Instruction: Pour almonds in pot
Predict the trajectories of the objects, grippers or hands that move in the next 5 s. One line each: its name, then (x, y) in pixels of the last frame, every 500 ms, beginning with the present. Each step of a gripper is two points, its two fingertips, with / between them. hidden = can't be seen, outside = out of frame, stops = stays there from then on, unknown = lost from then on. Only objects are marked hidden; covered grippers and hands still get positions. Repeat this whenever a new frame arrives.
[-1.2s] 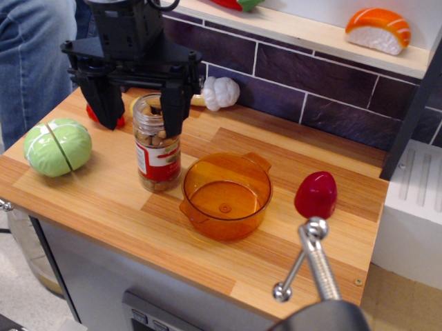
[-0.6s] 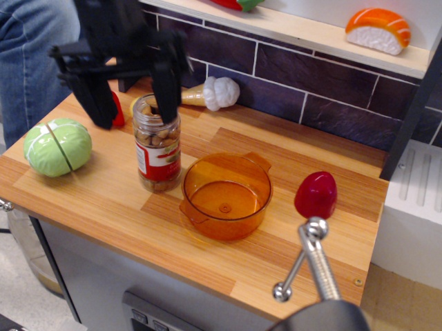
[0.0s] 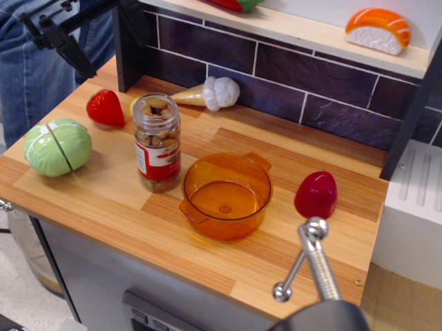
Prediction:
clear almond jar with red label: (158, 143) (158, 143) (158, 143) (159, 144) (164, 147) (170, 149) (189, 126) (209, 120) (224, 121) (232, 128) (234, 133)
brown almond: (157, 103) (157, 103) (157, 103) (158, 104) (165, 107) (172, 110) (194, 99) (217, 115) (229, 139) (227, 160) (226, 208)
black robot gripper: (90, 76)/(144, 45) (78, 91)/(130, 66) (95, 113)/(144, 90) (118, 136)/(165, 111) (132, 151)/(178, 124) (141, 161)/(186, 133) (164, 140)/(205, 110) (184, 137)/(228, 109) (199, 138)/(246, 112) (206, 139)/(255, 119) (210, 139)/(258, 125)

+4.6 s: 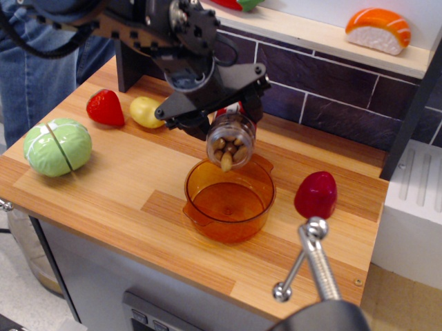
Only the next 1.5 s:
clear almond jar with red label: (233, 129) (234, 134) (244, 126) (249, 122)
brown almond: (227, 162) (225, 220) (223, 232) (222, 232)
black robot gripper: (207, 139)/(256, 120) (211, 139)/(259, 126) (221, 129)/(266, 118) (226, 125)/(271, 116)

